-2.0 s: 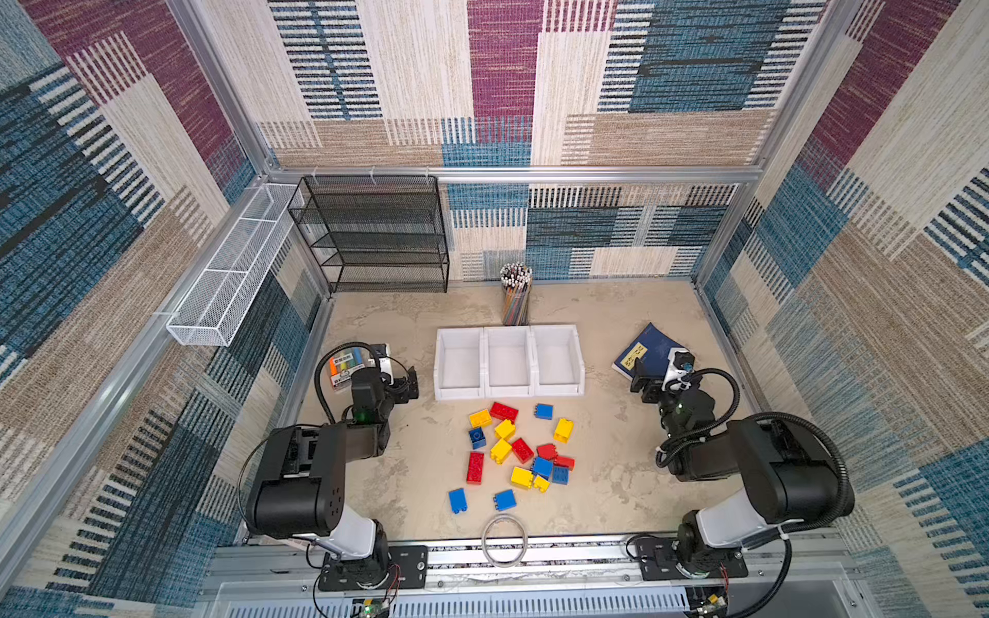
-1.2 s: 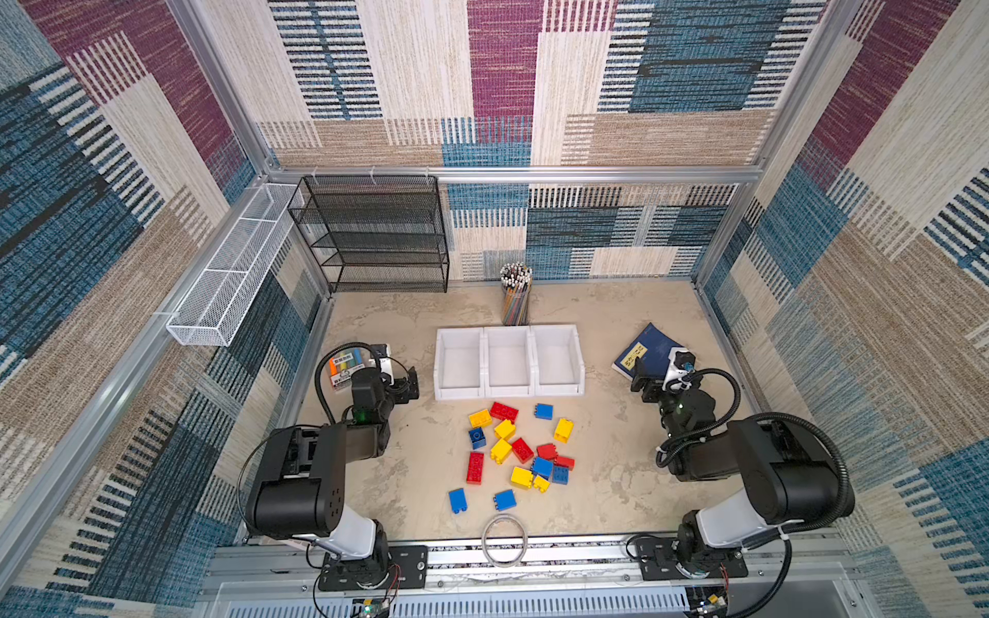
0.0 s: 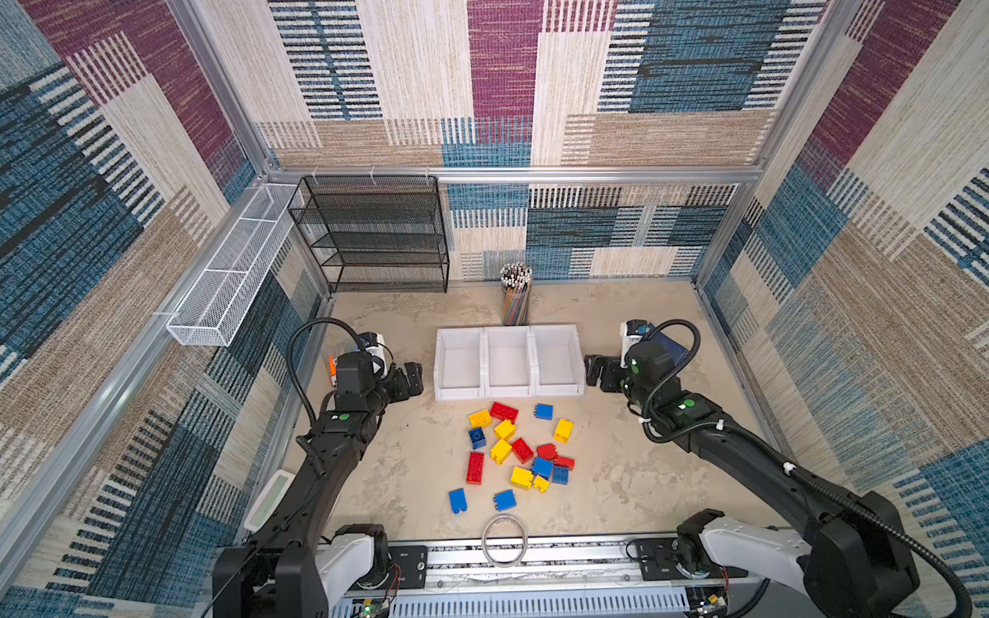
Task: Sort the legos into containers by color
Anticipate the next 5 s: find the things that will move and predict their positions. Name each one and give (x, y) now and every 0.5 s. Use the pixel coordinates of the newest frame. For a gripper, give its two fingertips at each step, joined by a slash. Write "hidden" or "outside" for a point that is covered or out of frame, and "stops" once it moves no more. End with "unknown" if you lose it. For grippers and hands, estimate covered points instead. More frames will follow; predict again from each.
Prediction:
yellow lego brick: (564, 430) hidden hidden hidden hidden hidden (550, 368) stops
robot's left gripper: (383, 375)/(419, 367) (405, 411)/(439, 402) (409, 413)/(443, 405) (411, 415)/(445, 407) (411, 416)/(444, 407) (421, 419)/(453, 412) (441, 432)/(474, 429) (465, 434)/(492, 432) (474, 433)/(492, 432) (475, 434)/(487, 434) (477, 418)/(489, 418)
robot's right gripper: (587, 357)/(625, 359) (552, 424)/(588, 427) (554, 427)/(580, 430) (562, 429)/(576, 431) (557, 374)/(570, 375) (546, 360)/(558, 360) (540, 360)/(560, 359) (553, 361)/(574, 361) (560, 370)/(581, 371) stops

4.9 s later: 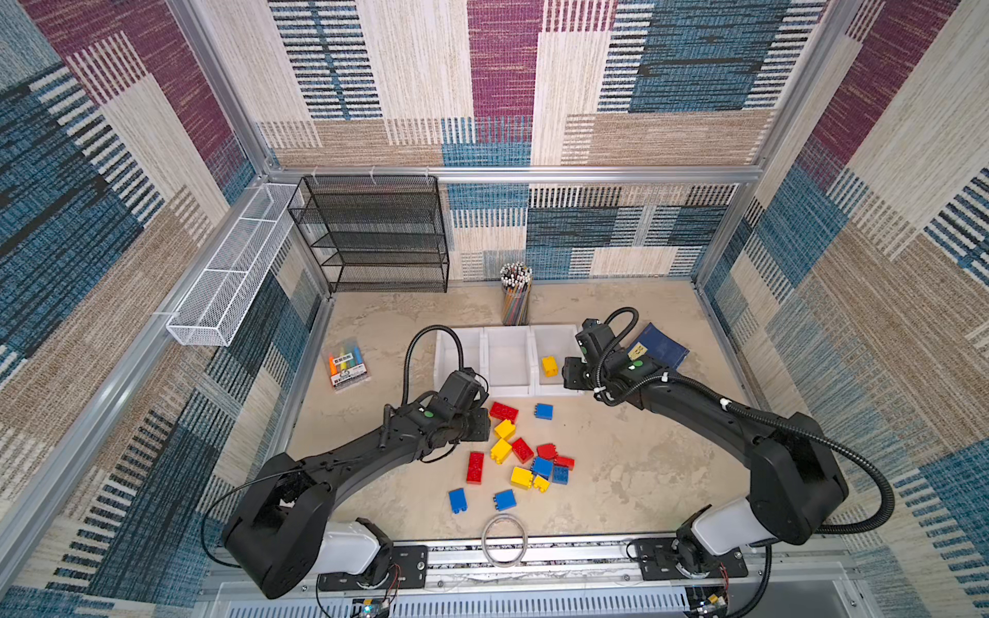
small red lego brick: (564, 462) (564, 462) (564, 462) (564, 462) (564, 462) (564, 462) hidden hidden hidden hidden (513, 380)
robot's left gripper: (477, 424)/(489, 424) (464, 378)/(475, 377) (461, 366)/(472, 366) (460, 370)/(475, 369) (454, 369)/(472, 368) (442, 401)/(461, 399) (437, 415)/(456, 412) (437, 417)/(456, 413) (437, 417)/(456, 414) (435, 429)/(454, 425) (434, 445)/(453, 440)
robot's right gripper: (563, 371)/(584, 372) (569, 373)/(590, 375) (575, 381)/(597, 383) (576, 385)/(597, 388) (578, 392)/(600, 395) (567, 422)/(590, 423) (557, 452)/(583, 452) (558, 460)/(578, 460) (557, 446)/(573, 447) (509, 362)/(524, 360) (499, 365)/(519, 361)

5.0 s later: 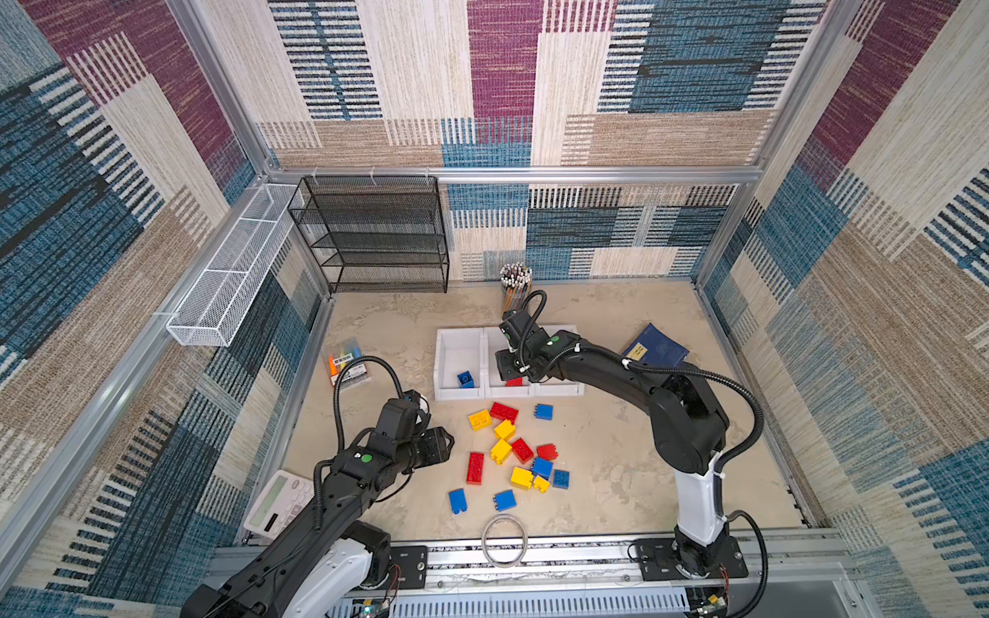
blue lego brick: (457, 501) hidden hidden hidden hidden hidden hidden hidden hidden (459, 358) (459, 358)
robot's left gripper: (434, 445)/(453, 440) (441, 455)/(462, 452) (439, 491)/(464, 489) (440, 508)/(465, 506) (451, 501)/(473, 500) (454, 499)/(468, 499) (486, 427)/(499, 428) (456, 362)/(467, 361) (452, 358)/(471, 356) (445, 375)/(465, 372) (425, 412)/(446, 407)
robot's right gripper: (499, 365)/(519, 361) (515, 379)/(536, 376) (528, 391)/(549, 390) (538, 393)/(559, 393) (541, 393)/(562, 394) (542, 394)/(562, 395) (560, 383)/(581, 385) (574, 390)/(594, 394) (574, 392)/(597, 397) (571, 398)/(594, 402) (532, 434)/(554, 431)

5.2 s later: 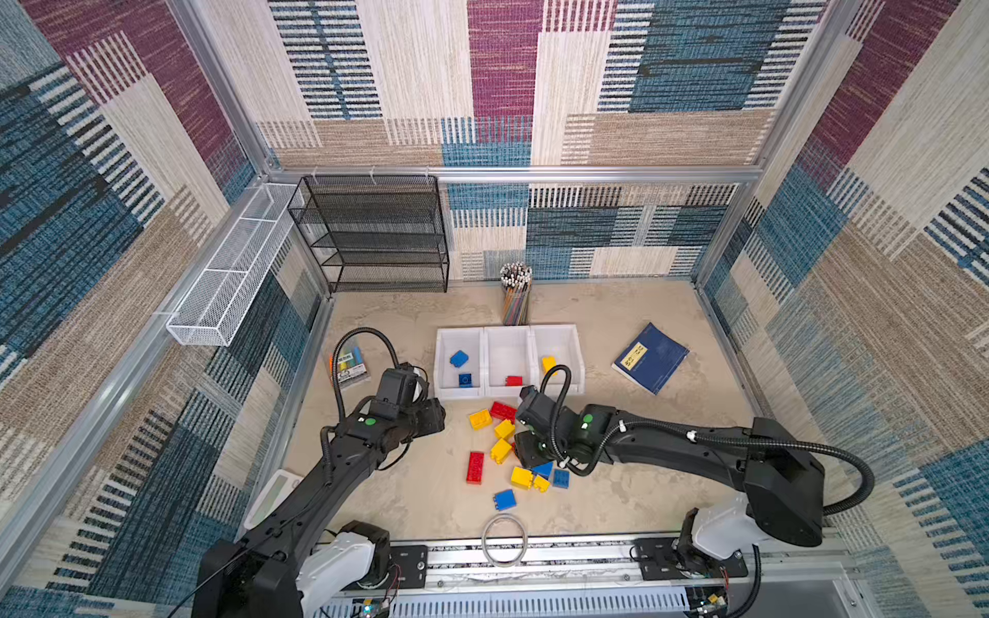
yellow lego brick: (522, 477) hidden hidden hidden hidden hidden hidden (555, 375) stops
robot's left gripper: (422, 419)/(444, 413) (420, 428)/(441, 421) (419, 433)/(440, 425) (420, 436)/(440, 428) (421, 436)/(441, 428) (419, 440)/(439, 431) (419, 444)/(439, 435) (432, 451)/(453, 444) (466, 459)/(489, 459) (471, 463)/(485, 465) (482, 443)/(494, 445)
robot's right gripper: (516, 452)/(538, 446) (501, 480)/(519, 464) (512, 484)/(526, 469) (516, 477)/(526, 467) (539, 372)/(551, 367) (529, 355)/(540, 351) (541, 358)/(562, 353) (546, 355)/(570, 350) (559, 374)/(585, 371) stops

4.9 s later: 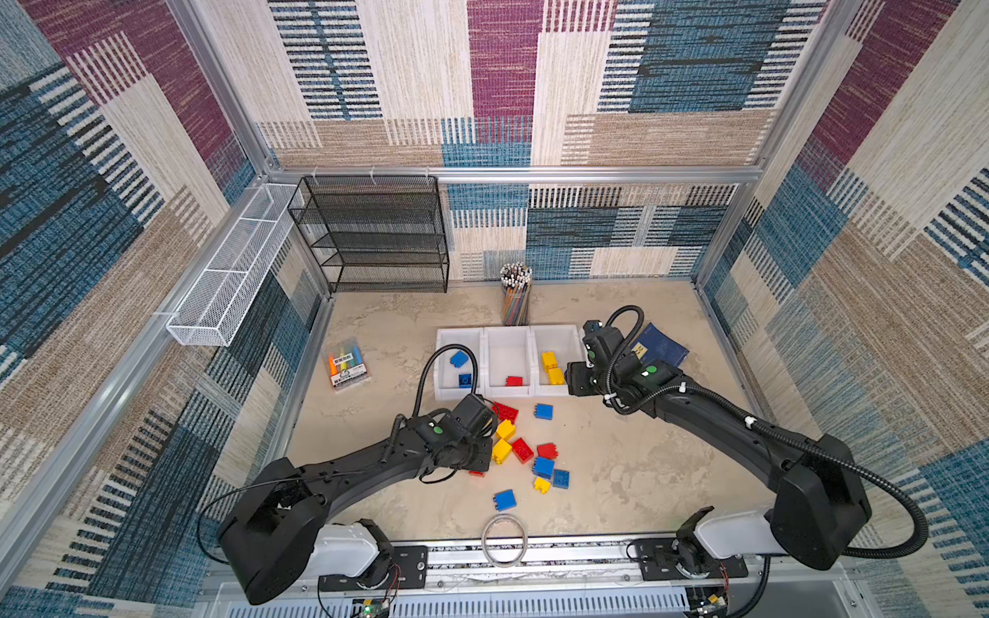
long red lego brick: (477, 460) hidden (504, 367) (504, 368) hidden hidden (504, 368) stops
blue lego brick: (542, 467) (542, 467) (542, 467) (542, 467) (542, 467) hidden hidden hidden hidden hidden (468, 374)
robot's left gripper: (476, 455)/(488, 457) (499, 384)/(511, 386) (501, 360)/(513, 361) (497, 360)/(518, 361) (478, 382)/(501, 384) (454, 423)/(478, 423) (451, 427)/(475, 427) (452, 429)/(476, 429) (445, 430)/(470, 429) (427, 455)/(453, 450) (428, 461)/(454, 456)
robot's right gripper: (565, 376)/(590, 374) (575, 376)/(599, 376) (584, 386)/(608, 388) (584, 385)/(608, 387) (574, 404)/(600, 405) (535, 455)/(563, 450) (531, 463)/(556, 460) (532, 464)/(550, 462) (517, 440)/(535, 438) (465, 350)/(481, 346) (449, 344)/(472, 337)

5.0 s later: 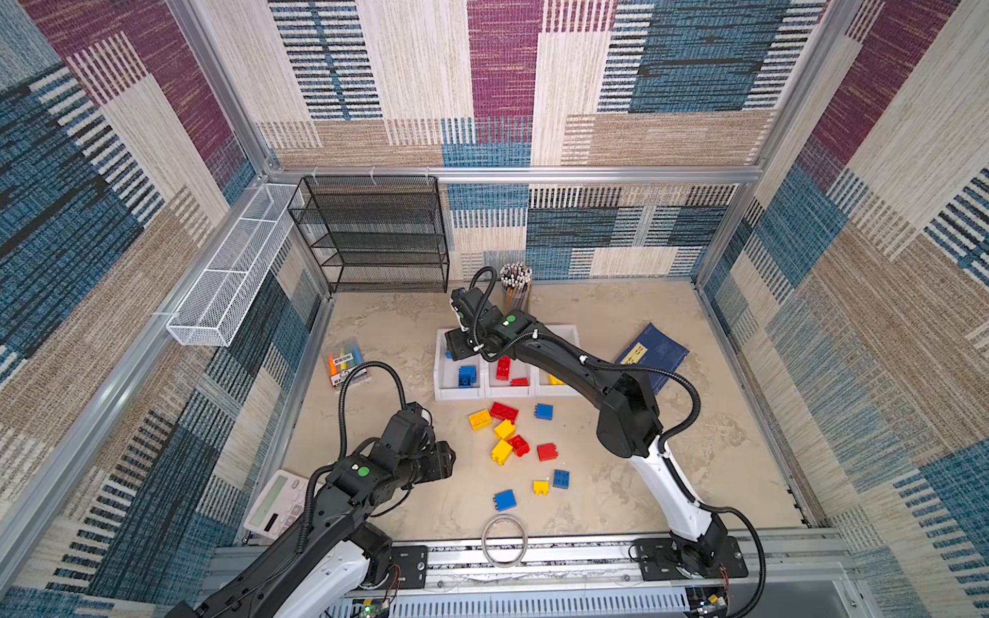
yellow lego brick: (501, 451) (501, 451) (501, 451) hidden hidden hidden hidden hidden hidden hidden (564, 358)
robot's left gripper: (428, 461)/(454, 456) (437, 461)/(462, 457) (475, 452)/(499, 455) (493, 453)/(511, 459) (505, 450)/(516, 455) (548, 364)/(558, 367) (557, 354)/(567, 355) (554, 356)/(571, 358) (545, 352)/(564, 354) (481, 387)/(501, 387) (454, 417)/(475, 415)
robot's right gripper: (449, 344)/(472, 337) (468, 345)/(493, 337) (539, 381)/(567, 379) (570, 382)/(599, 386) (578, 379)/(607, 384) (599, 378)/(628, 385) (598, 387)/(628, 394) (604, 388)/(634, 396) (601, 399)/(630, 406) (570, 407)/(597, 410) (543, 413)/(570, 412)

